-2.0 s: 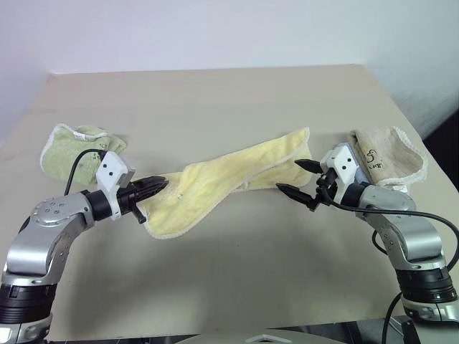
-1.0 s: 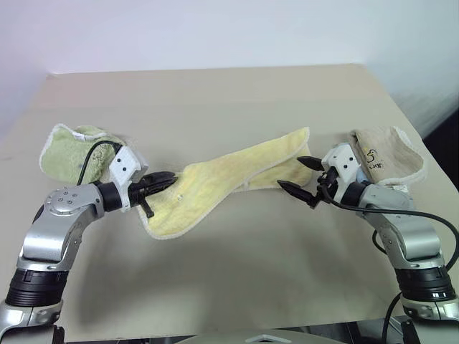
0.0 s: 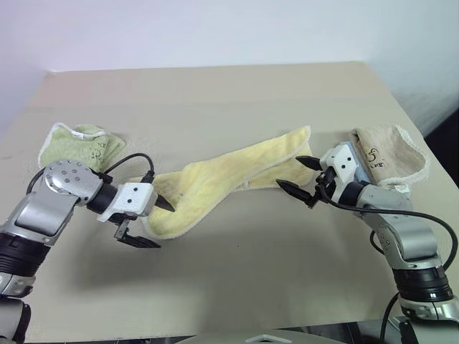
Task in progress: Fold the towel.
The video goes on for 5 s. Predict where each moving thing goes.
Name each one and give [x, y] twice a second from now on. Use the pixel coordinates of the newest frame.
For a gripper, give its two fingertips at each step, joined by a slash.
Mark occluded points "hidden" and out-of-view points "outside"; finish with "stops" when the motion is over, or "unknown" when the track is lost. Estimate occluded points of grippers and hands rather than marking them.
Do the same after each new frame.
yellow towel: [222, 179] [222, 179] [222, 179] [223, 177] [224, 174] [224, 173] [222, 173] [222, 152] [223, 125] [222, 116] [219, 157]
left gripper: [175, 211]/[161, 247] [182, 222]/[166, 257] [179, 230]/[177, 236] [179, 218]/[178, 221] [179, 202]/[178, 205] [177, 197]/[177, 200] [172, 198]/[172, 201] [153, 146]/[154, 149] [130, 82]/[132, 85] [120, 109]/[121, 113] [120, 159]/[121, 162]
right gripper: [295, 158]/[275, 180] [298, 161]/[278, 184] [308, 159]/[288, 182] [306, 145]/[291, 172] [304, 127]/[296, 158] [299, 119]/[299, 147] [288, 125]/[293, 142] [305, 109]/[307, 112] [324, 85]/[325, 88] [331, 110]/[330, 114] [322, 180]/[321, 184]

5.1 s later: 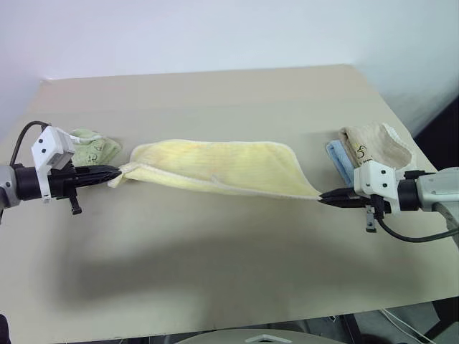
yellow towel: [218, 168] [217, 165] [215, 161] [216, 161] [216, 161] [216, 161] [216, 161] [216, 161] [214, 161] [225, 161] [236, 163]
left gripper: [120, 170]/[121, 173] [126, 157]/[128, 160] [134, 142]/[138, 146] [133, 135]/[148, 151] [142, 125]/[160, 146] [153, 118]/[173, 143] [171, 126]/[188, 151] [173, 129]/[190, 154] [173, 128]/[191, 153] [174, 127]/[192, 153] [180, 127]/[197, 153]
right gripper: [319, 196]/[318, 201] [312, 172]/[312, 176] [304, 141]/[303, 147] [309, 140]/[304, 161] [313, 150]/[299, 165] [311, 162]/[292, 168] [293, 182]/[285, 171] [298, 188]/[286, 169] [294, 179]/[287, 162] [306, 168]/[304, 163] [297, 154]/[294, 151]

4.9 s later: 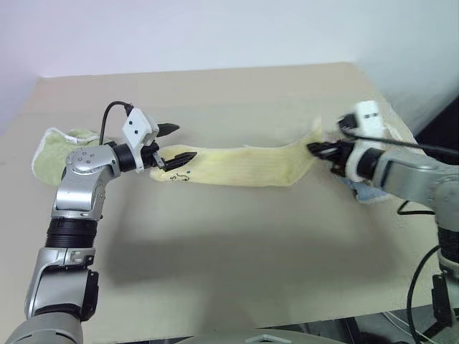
yellow towel: [238, 163] [226, 163] [226, 164] [226, 164] [226, 164] [226, 164] [227, 164] [230, 164] [194, 150] [212, 155] [218, 158]
left gripper: [180, 127]/[197, 153] [180, 130]/[198, 155] [171, 134]/[192, 154] [161, 152]/[185, 160] [159, 182]/[179, 173] [164, 174]/[176, 161] [163, 174]/[173, 159] [169, 164]/[173, 157] [132, 133]/[133, 128] [208, 141]/[214, 142] [223, 152]/[240, 161]
right gripper: [310, 150]/[307, 145] [246, 170]/[245, 172] [258, 149]/[245, 161] [264, 141]/[256, 147] [259, 148]/[257, 150] [267, 131]/[265, 133] [274, 136]/[272, 138] [275, 154]/[273, 156] [277, 161]/[275, 163] [280, 159]/[278, 162] [278, 152]/[276, 155]

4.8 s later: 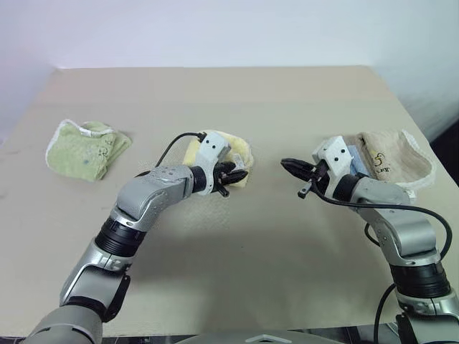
yellow towel: [218, 158] [218, 158] [218, 158] [212, 162] [212, 161] [212, 161] [212, 161] [217, 161] [208, 150] [103, 73] [79, 127]
left gripper: [236, 166]/[248, 173] [204, 133]/[229, 144] [207, 145]/[210, 147] [206, 162]/[209, 164] [189, 140]/[192, 140] [174, 140]/[178, 138] [179, 158]/[186, 152] [199, 169]/[207, 164] [193, 160]/[197, 155] [95, 86]/[95, 80] [76, 136]/[76, 129]
right gripper: [283, 160]/[280, 162] [272, 141]/[270, 143] [228, 153]/[226, 155] [229, 166]/[227, 168] [257, 151]/[255, 154] [271, 148]/[269, 150] [273, 148]/[271, 150] [275, 146]/[273, 148] [277, 144]/[275, 146] [273, 143]/[271, 145] [266, 145]/[264, 147]

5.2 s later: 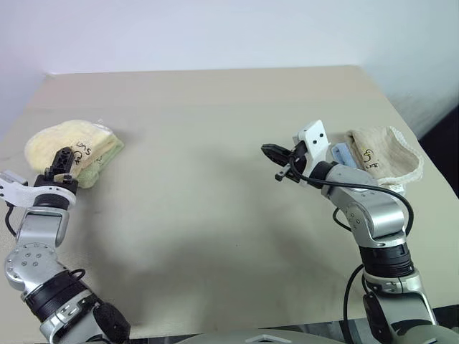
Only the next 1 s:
left gripper: [68, 156]/[68, 148] [85, 176]/[90, 166] [164, 153]/[189, 163]

